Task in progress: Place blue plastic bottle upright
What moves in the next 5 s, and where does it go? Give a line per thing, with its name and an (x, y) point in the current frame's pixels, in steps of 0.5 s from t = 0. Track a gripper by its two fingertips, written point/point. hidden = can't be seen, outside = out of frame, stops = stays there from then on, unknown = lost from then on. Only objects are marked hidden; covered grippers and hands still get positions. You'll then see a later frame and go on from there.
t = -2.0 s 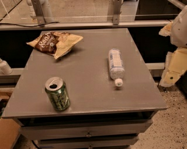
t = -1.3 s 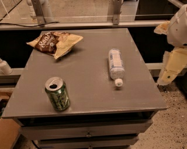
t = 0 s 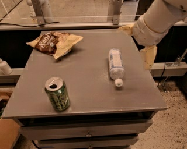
clear plastic bottle with blue label: (116, 66) (116, 66) (116, 66) (116, 66) (116, 66) (116, 66) (116, 66) (116, 66) (116, 66) (114, 65) (114, 63)
robot gripper with yellow fingers: (117, 30)/(146, 69) (113, 32)/(146, 69) (111, 33)/(146, 69) (106, 40)/(145, 70) (101, 47)/(143, 71) (98, 53)/(140, 72) (95, 59)/(138, 72) (97, 66)/(133, 73) (106, 73)/(126, 74) (104, 69)/(123, 71) (105, 66)/(123, 70)

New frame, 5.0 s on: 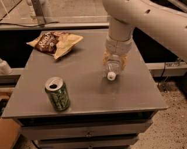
clear plastic bottle with blue label: (114, 63) (113, 58) (112, 52) (112, 49) (110, 48) (105, 46) (95, 45) (90, 47) (86, 49) (81, 54) (77, 58)
robot gripper with yellow fingers: (105, 66)/(123, 70) (103, 57)/(119, 67) (103, 50)/(115, 65) (104, 44)/(112, 62) (103, 42)/(110, 61) (98, 39)/(104, 59) (90, 34)/(94, 55) (85, 36)/(89, 57) (80, 39)/(85, 59) (75, 43)/(80, 63) (71, 49)/(77, 68)

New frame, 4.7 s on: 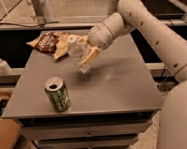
clear plastic bottle with blue label: (79, 56) (76, 60) (76, 61) (79, 57) (90, 48) (96, 42) (94, 45) (93, 48) (92, 52) (92, 56) (92, 58)
robot gripper with yellow fingers: (74, 46)/(79, 65) (70, 50)/(76, 69) (69, 52)/(76, 71) (73, 48)/(79, 68) (84, 39)/(90, 59) (91, 34)/(95, 54) (89, 36)/(93, 57) (88, 39)/(91, 59) (87, 43)/(90, 62) (87, 47)/(90, 65) (87, 49)/(90, 66)

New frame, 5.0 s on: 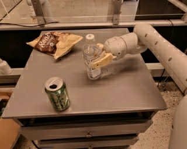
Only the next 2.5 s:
robot gripper with yellow fingers: (87, 49)/(90, 66) (87, 50)/(90, 67) (84, 49)/(95, 71) (83, 46)/(104, 77) (94, 41)/(112, 76) (113, 37)/(132, 75)

